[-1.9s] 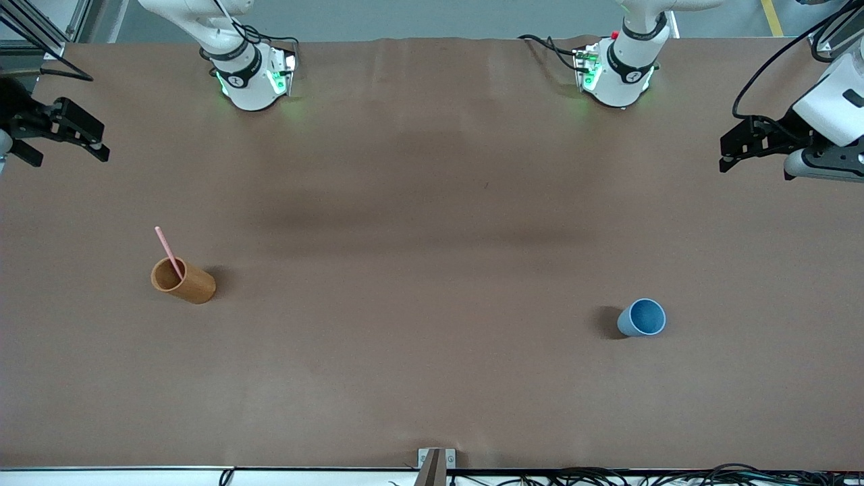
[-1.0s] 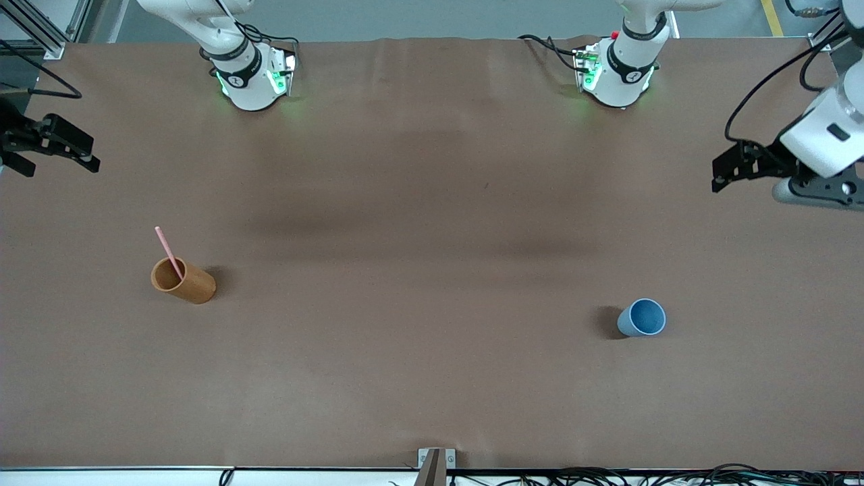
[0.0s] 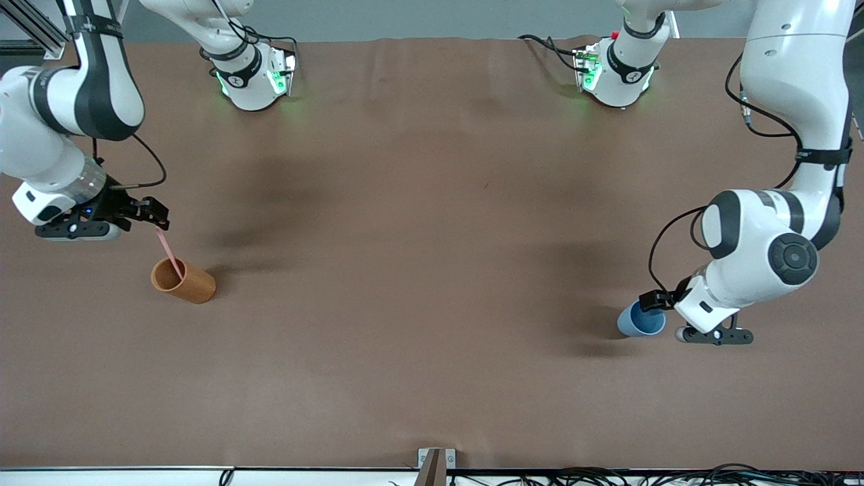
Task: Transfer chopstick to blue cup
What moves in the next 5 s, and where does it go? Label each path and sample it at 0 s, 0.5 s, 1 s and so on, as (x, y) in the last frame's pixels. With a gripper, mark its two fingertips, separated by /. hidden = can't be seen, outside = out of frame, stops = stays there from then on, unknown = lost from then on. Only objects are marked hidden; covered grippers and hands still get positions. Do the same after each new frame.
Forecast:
pink chopstick: (173, 261) (173, 261) (173, 261) (173, 261) (171, 258) (118, 223) (104, 210) (121, 209) (143, 209) (270, 207) (385, 216)
blue cup: (641, 319) (641, 319) (639, 319) (590, 310) (496, 272) (465, 258) (451, 254) stops
robot's left gripper: (644, 309)/(683, 310) (637, 314)/(671, 314) (649, 318)/(654, 318) (607, 310)/(609, 310) (507, 267)/(509, 266) (464, 244)/(466, 243) (461, 249)/(463, 248) (454, 253)/(470, 245) (466, 262)/(503, 245) (560, 273)/(605, 258) (684, 235)/(739, 237)
robot's right gripper: (129, 227)/(164, 226) (144, 228)/(164, 228) (150, 232)/(161, 233) (153, 233)/(160, 233) (146, 226)/(150, 226) (87, 188)/(91, 188) (62, 170)/(67, 170) (69, 171)/(75, 171) (91, 172)/(96, 172) (252, 163)/(257, 163) (388, 181)/(393, 182)

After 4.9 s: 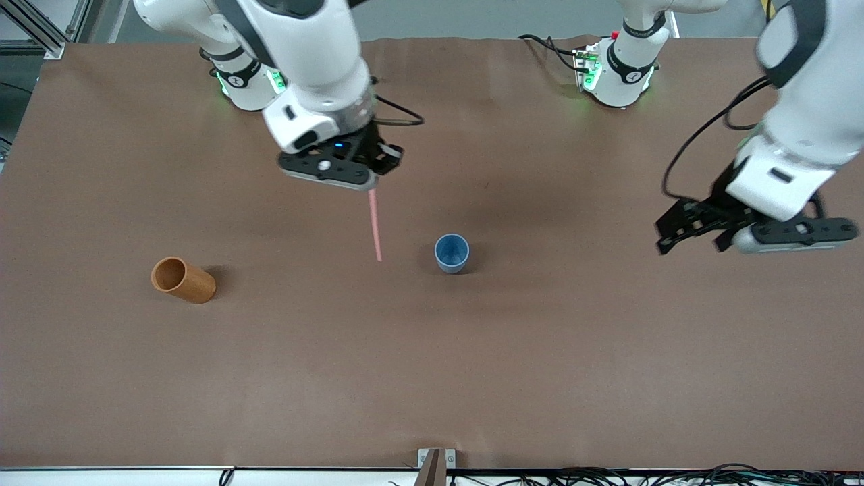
pink chopstick: (374, 216) (426, 216) (441, 215) (455, 213) (455, 231) stops
robot's left gripper: (661, 251)/(714, 248) (714, 176)/(775, 186) (710, 174)/(770, 181) stops
robot's right gripper: (368, 177)/(373, 178) (425, 180)/(429, 181) (443, 178)/(448, 179) (453, 187)/(458, 188) (438, 193)/(466, 199) (292, 210)/(342, 219) (123, 209)/(176, 217) (36, 195)/(91, 200) (28, 164)/(87, 165) (35, 162)/(95, 159) (39, 163)/(99, 160)

